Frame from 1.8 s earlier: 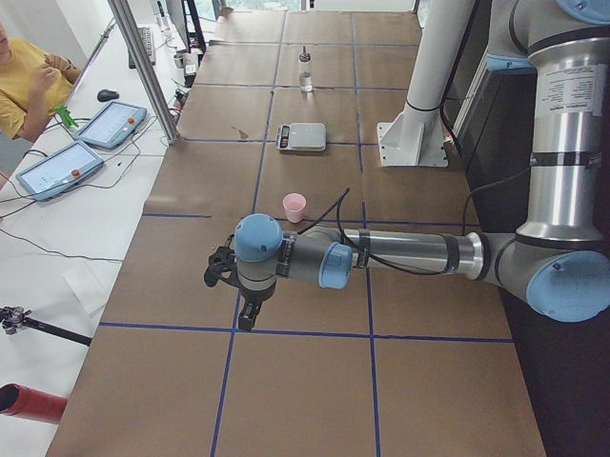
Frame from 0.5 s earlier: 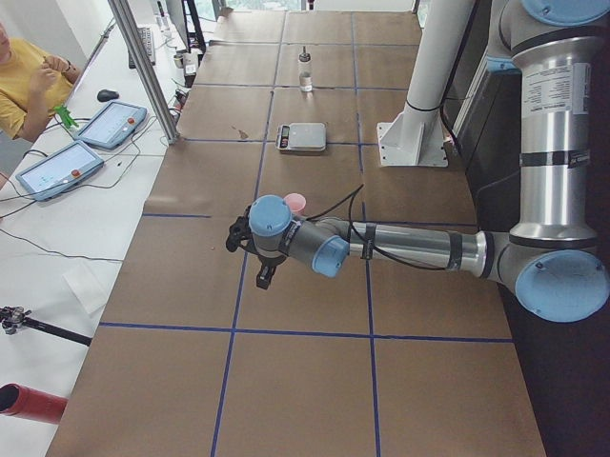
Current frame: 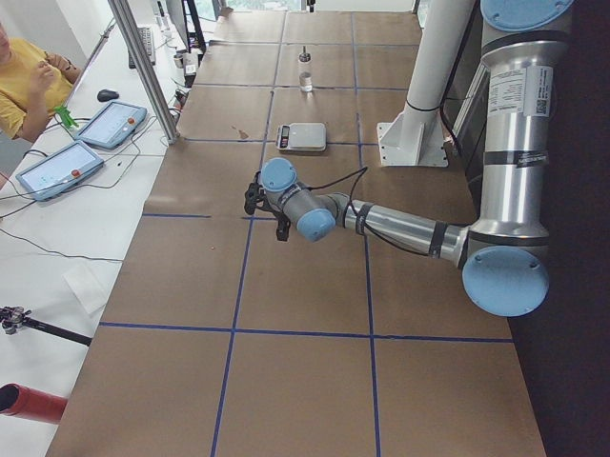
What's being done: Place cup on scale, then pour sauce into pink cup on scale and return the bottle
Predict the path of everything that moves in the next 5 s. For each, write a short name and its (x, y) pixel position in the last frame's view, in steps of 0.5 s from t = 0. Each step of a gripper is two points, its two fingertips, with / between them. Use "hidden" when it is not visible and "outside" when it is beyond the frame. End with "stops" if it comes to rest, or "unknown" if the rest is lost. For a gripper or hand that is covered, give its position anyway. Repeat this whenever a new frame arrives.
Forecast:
pink cup: hidden hidden hidden (293, 198) (286, 162) (292, 137) (298, 120) (302, 124) stops
robot's left gripper: (286, 234)/(291, 208) (290, 221)/(293, 197) (297, 221)/(300, 200) (300, 216)/(301, 210) (288, 172)/(288, 171) (296, 130)/(296, 129) (303, 126)/(303, 125) (308, 129)/(308, 128) (310, 127)/(309, 124) (312, 118)/(309, 103) (292, 123)/(289, 106)
robot's right gripper: (313, 14)/(311, 8) (314, 15)/(311, 10) (314, 16)/(311, 10) (312, 15)/(308, 9) (301, 10)/(296, 5) (288, 14)/(286, 11) (288, 18)/(287, 16) (291, 22)/(290, 19) (297, 28)/(297, 25) (313, 39)/(310, 34) (325, 48)/(323, 41)

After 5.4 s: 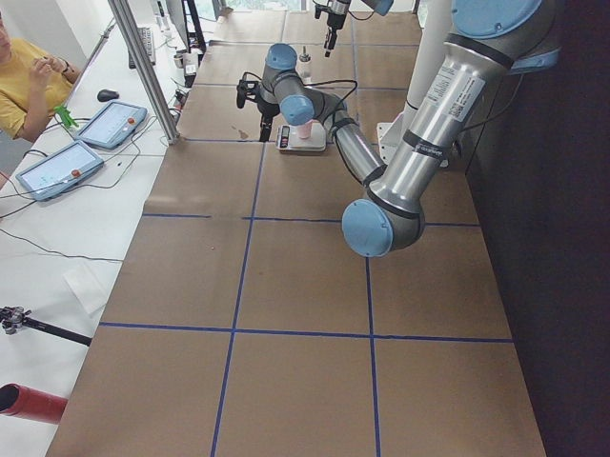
robot's left gripper: (264, 140)/(266, 120) (236, 175)/(246, 155) (229, 196)/(243, 176) (227, 204)/(243, 185) stops
robot's right gripper: (327, 57)/(327, 49) (327, 68)/(327, 59) (324, 70)/(324, 60) (323, 72)/(322, 63) (322, 74)/(320, 65) (320, 76)/(319, 66) (314, 76)/(313, 67) (311, 78)/(310, 68) (308, 79)/(307, 69) (305, 83)/(305, 73) (302, 80)/(301, 72)

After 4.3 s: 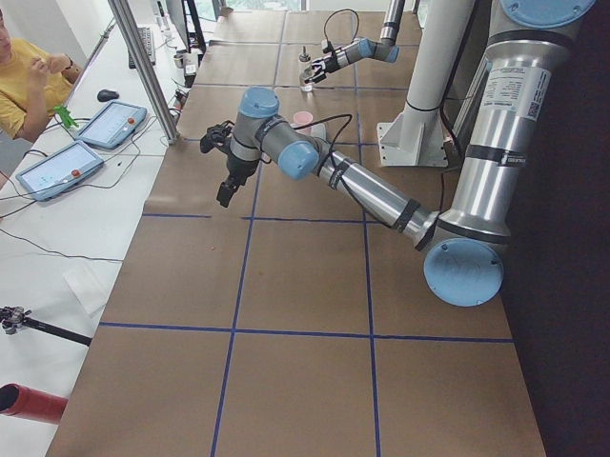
robot's right gripper: (306, 82)/(305, 72) (305, 83)/(304, 73) (298, 74)/(297, 66) (297, 76)/(296, 66) (293, 87)/(291, 73) (295, 89)/(292, 74) (300, 90)/(297, 75) (299, 87)/(295, 73) (297, 84)/(293, 72) (294, 79)/(289, 68) (292, 75)/(288, 66)

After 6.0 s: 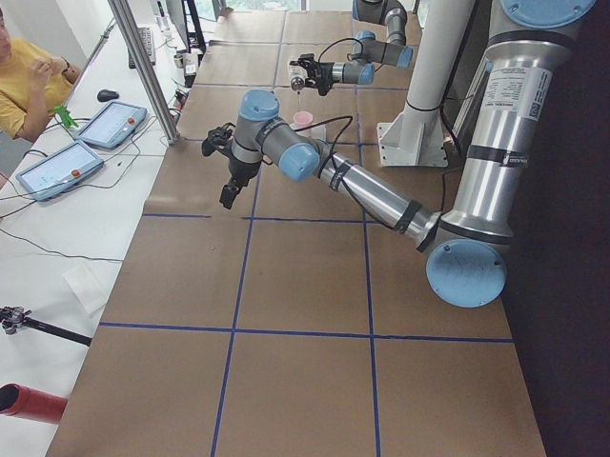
clear glass sauce bottle: (295, 76) (302, 75) (304, 67) (305, 67) (305, 68) (306, 70) (307, 72) (308, 73) stops
robot's right gripper: (294, 77)/(290, 64) (299, 88)/(298, 73) (301, 79)/(303, 67) (303, 75)/(305, 67) (302, 77)/(304, 70) (302, 79)/(304, 71) (304, 81)/(305, 73) (305, 83)/(307, 75) (306, 84)/(308, 76) (308, 86)/(310, 75) (314, 89)/(315, 78)

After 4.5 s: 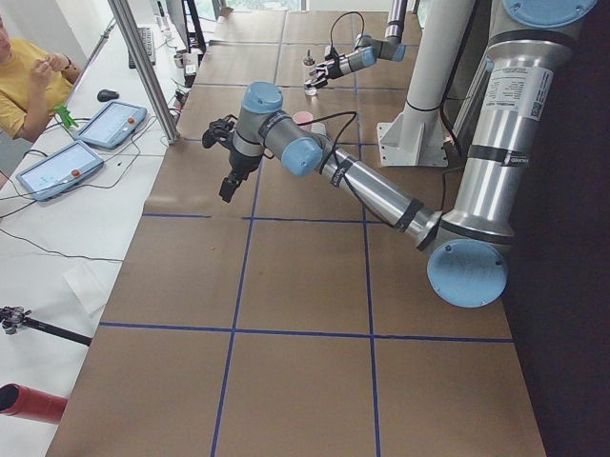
robot's left gripper: (227, 200)/(243, 180) (227, 200)/(243, 180) (226, 200)/(242, 180) (225, 199)/(241, 179) (225, 199)/(241, 178) (227, 199)/(243, 178) (228, 204)/(244, 183) (208, 243)/(225, 218) (218, 296)/(229, 265) (234, 320)/(243, 286) (226, 325)/(237, 292)
robot's right gripper: (308, 86)/(310, 75) (314, 89)/(316, 78) (324, 82)/(324, 71) (328, 70)/(328, 60) (322, 64)/(321, 55) (300, 50)/(299, 41) (269, 17)/(270, 8) (277, 5)/outside (294, 3)/outside (302, 6)/outside (302, 8)/(301, 0)

